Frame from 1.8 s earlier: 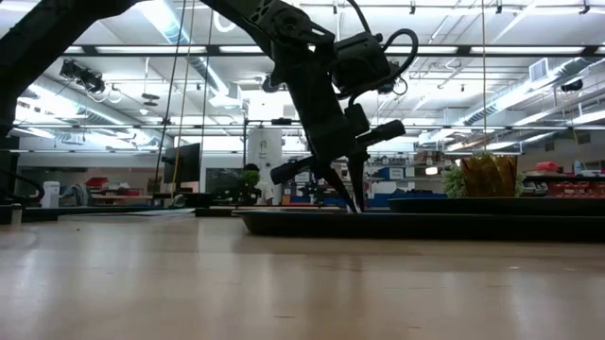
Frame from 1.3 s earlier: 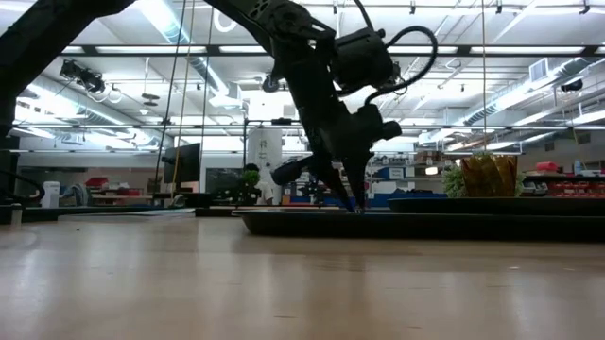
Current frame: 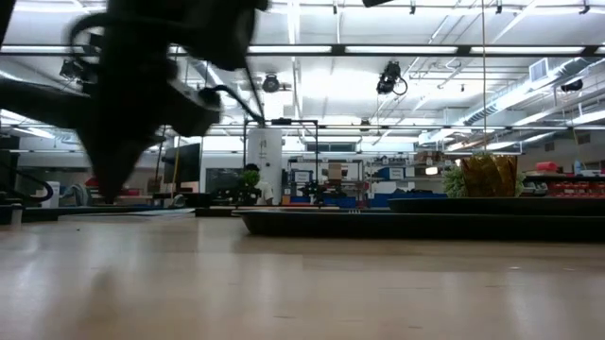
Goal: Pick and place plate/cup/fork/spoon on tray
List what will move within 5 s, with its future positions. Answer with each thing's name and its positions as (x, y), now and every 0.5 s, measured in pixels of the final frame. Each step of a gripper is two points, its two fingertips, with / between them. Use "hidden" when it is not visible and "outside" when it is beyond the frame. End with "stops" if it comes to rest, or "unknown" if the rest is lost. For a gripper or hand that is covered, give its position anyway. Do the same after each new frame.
beige spoon: hidden hidden hidden hidden hidden (27, 174) (164, 162) (255, 162) (283, 177) (300, 196) (314, 211)
left gripper: (108, 202)/(112, 201) outside outside outside outside (36, 167)/(41, 165) (164, 155)/(175, 153) (253, 159)/(266, 162) (279, 177)/(292, 179) (293, 198)/(306, 198) (303, 214)/(318, 213)

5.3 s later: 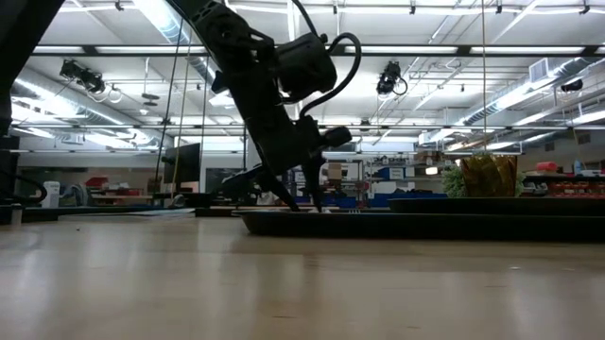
left gripper: (301, 213)/(320, 213) (306, 158)/(324, 144) (230, 97)/(243, 90) (189, 47)/(202, 43) (177, 62)/(184, 58) (170, 72)/(173, 67) (165, 74)/(167, 66) (156, 72)/(158, 63) (151, 57)/(153, 52) (153, 60)/(155, 55) (153, 61)/(155, 57)
right gripper: outside outside (396, 11)/(393, 6) (397, 22)/(394, 16) (404, 49)/(401, 43) (421, 59)/(418, 53) (447, 50)/(445, 43) (463, 52)/(461, 46) (474, 57)/(473, 51) (479, 56)/(477, 50) (480, 56)/(478, 50)

